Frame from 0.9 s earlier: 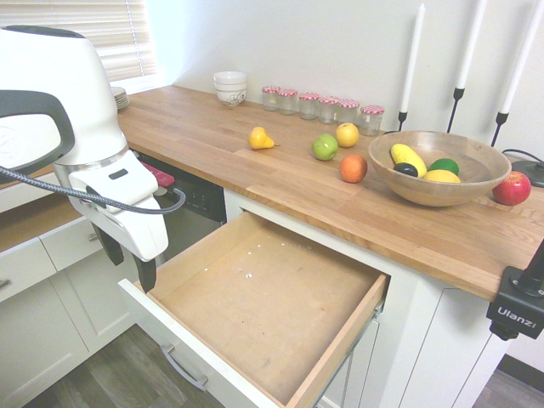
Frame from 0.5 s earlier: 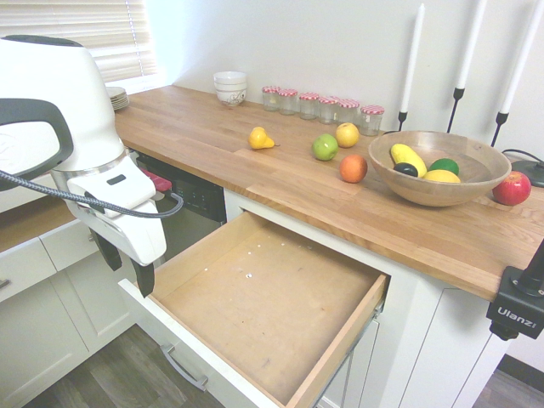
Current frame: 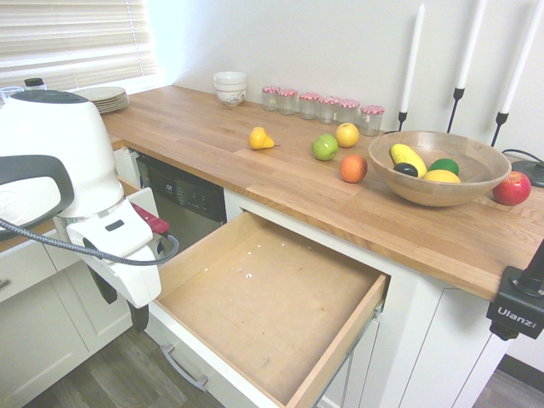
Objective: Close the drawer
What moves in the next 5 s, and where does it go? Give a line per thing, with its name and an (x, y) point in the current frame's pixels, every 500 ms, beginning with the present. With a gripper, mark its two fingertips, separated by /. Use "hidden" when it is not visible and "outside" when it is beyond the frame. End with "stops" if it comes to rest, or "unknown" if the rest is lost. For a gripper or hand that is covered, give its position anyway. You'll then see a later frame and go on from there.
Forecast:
white wooden drawer with metal handle: (254, 311) (254, 311) (254, 311) (254, 311) (254, 311) (254, 311) (254, 311) (255, 310) (266, 302) (283, 289) (292, 280)
gripper: (145, 323)/(118, 298) (139, 351)/(113, 324) (149, 393)/(124, 363) (164, 406)/(138, 378) outside/(147, 385) (168, 406)/(152, 391) (168, 395)/(162, 389) (176, 387)/(176, 387) (198, 366)/(198, 366) (229, 338)/(229, 338) (253, 319)/(253, 319)

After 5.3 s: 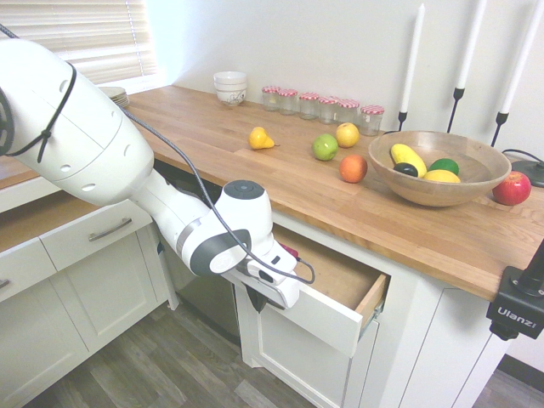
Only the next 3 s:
white wooden drawer with metal handle: (298, 275) (304, 269) (308, 265) stops
gripper: (260, 306)/(260, 306) (272, 294)/(272, 294) (283, 283)/(283, 283) (289, 281)/(289, 281) (274, 289)/(274, 289) (234, 284)/(234, 284) (179, 298)/(179, 298)

